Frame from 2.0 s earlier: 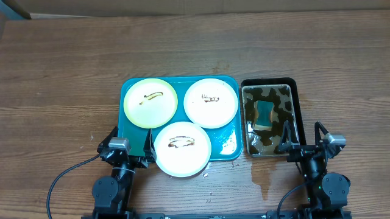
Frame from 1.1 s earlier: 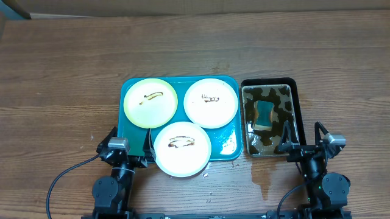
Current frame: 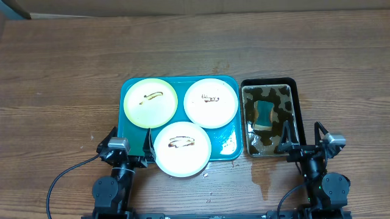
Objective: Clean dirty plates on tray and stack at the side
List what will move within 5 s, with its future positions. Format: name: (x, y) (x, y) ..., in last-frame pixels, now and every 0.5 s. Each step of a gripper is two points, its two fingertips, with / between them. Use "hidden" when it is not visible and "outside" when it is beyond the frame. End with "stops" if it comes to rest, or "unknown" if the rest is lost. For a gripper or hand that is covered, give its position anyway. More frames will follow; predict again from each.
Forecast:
robot's left gripper: (117, 128)/(149, 129) (116, 134)/(147, 134) (110, 141)/(143, 139) (122, 146)/(152, 139) (137, 149)/(158, 143) (153, 158)/(161, 157) (157, 158)/(159, 158) (158, 156)/(159, 156) stops
robot's right gripper: (287, 123)/(317, 124) (285, 128)/(314, 131) (287, 124)/(317, 130) (276, 113)/(306, 120) (271, 112)/(300, 119) (271, 112)/(300, 119) (271, 112)/(300, 119) (280, 101)/(295, 104) (267, 105)/(279, 107) (260, 118)/(269, 119) (261, 118)/(270, 120)

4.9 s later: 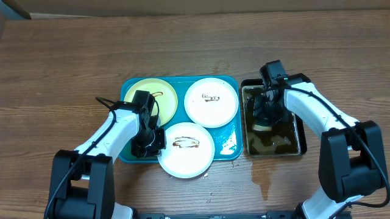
green and yellow sponge: (263, 116) (263, 117) (263, 118) (263, 121) (265, 113) (266, 117) (233, 127) (200, 136) (174, 143) (174, 143) (184, 141)
robot's right gripper: (261, 118)/(270, 120) (264, 119)/(268, 120) (266, 121)/(266, 121) (267, 124)/(267, 124) (269, 115)/(269, 115) (268, 120)/(268, 120) (217, 125)/(217, 125) (182, 140)/(182, 140) (176, 145)/(176, 145) (176, 147)/(176, 147) (189, 145)/(189, 145)

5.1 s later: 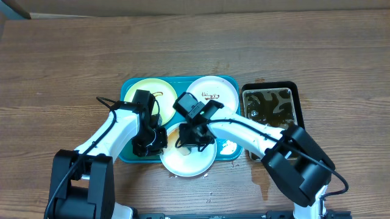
white plate: (188, 149) (191, 151) (189, 150) (182, 144) (174, 137) (166, 130) (169, 122) (172, 115) (172, 113) (173, 115) (174, 116)
green and yellow sponge: (186, 141) (205, 139) (211, 135) (233, 130) (258, 123) (283, 117) (283, 117) (282, 117) (278, 119) (267, 125) (267, 130)
robot's left gripper: (161, 154)/(161, 154) (163, 154)/(163, 154) (162, 154)/(162, 154) (158, 150)/(158, 150) (139, 138)/(139, 138) (141, 127)/(141, 127) (152, 116)/(152, 116) (152, 114)/(152, 114) (150, 115)/(150, 115) (152, 118)/(153, 118) (153, 119)/(153, 119)
robot's right gripper: (193, 144)/(193, 144) (212, 143)/(212, 143) (216, 141)/(216, 141) (250, 120)/(250, 120) (290, 110)/(290, 110) (290, 118)/(290, 118) (290, 118)/(290, 118) (289, 118)/(289, 118) (286, 115)/(286, 115) (268, 124)/(268, 124) (265, 126)/(265, 126)

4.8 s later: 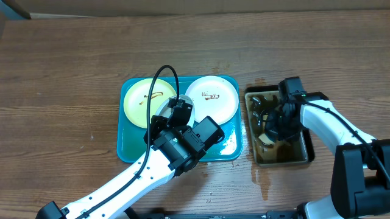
white plate: (174, 116) (174, 117) (175, 117) (171, 119) (160, 120) (124, 118) (88, 117) (83, 118) stops
green and yellow sponge: (269, 131) (263, 128) (264, 128) (266, 120) (267, 114) (267, 118) (267, 122) (267, 123) stops
black water basin: (279, 125) (273, 118) stops
robot's left gripper: (153, 118)/(153, 118) (153, 119)/(154, 119) (154, 119)/(154, 119) (144, 118)/(145, 118) (136, 121)/(136, 121) (93, 117)/(93, 117) (67, 135)/(67, 135) (63, 146)/(69, 134) (102, 126)/(111, 113) (138, 128)/(151, 117) (142, 131)/(153, 121)
robot's right gripper: (275, 134)/(275, 134) (267, 132)/(267, 132) (270, 133)/(270, 133) (271, 122)/(271, 122) (272, 119)/(272, 119) (271, 124)/(271, 124) (272, 125)/(272, 125) stops

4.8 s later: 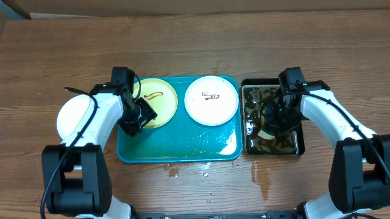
yellow plate: (151, 103) (161, 108) (167, 113) (168, 118) (170, 120) (172, 124) (172, 126) (172, 127) (173, 127) stops
pinkish white plate: (211, 101) (217, 100) (221, 100) stops
green and yellow sponge: (267, 125) (267, 125) (266, 126) (265, 127) (264, 123) (260, 110) (208, 106) (170, 111) (167, 112) (170, 121) (181, 128)
robot's left gripper: (141, 130)/(153, 119) (144, 135)/(153, 127) (149, 133)/(149, 133) stops
robot's right gripper: (272, 128)/(273, 128) (270, 126)/(274, 128) (271, 129)/(273, 130) (268, 132)/(276, 134) (272, 133)/(272, 133) (267, 116)/(267, 116) (203, 113)/(203, 113) (175, 114)/(175, 114) (171, 114)/(171, 114) (176, 126)/(176, 126) (190, 136)/(190, 136)

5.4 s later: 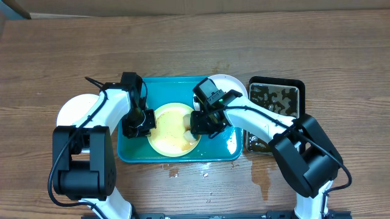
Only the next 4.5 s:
yellow plate: (174, 130) (174, 130) (155, 121) (140, 111) (146, 101) (151, 102) (142, 101) (119, 111) (92, 114) (85, 119)
green and yellow sponge: (191, 128) (193, 109) (260, 104) (276, 110) (270, 120) stops
robot's left gripper: (148, 135)/(148, 135) (148, 135)/(148, 135) (127, 126)/(128, 126) (116, 116)/(116, 116) (128, 105)/(128, 105) (137, 100)/(137, 100) (129, 103)/(129, 103) (93, 116)/(93, 116) (64, 134)/(64, 134) (71, 137)/(78, 125)
robot's right gripper: (199, 131)/(199, 131) (199, 114)/(199, 114) (267, 107)/(267, 107) (282, 114)/(282, 114) (276, 125)/(276, 125) stops

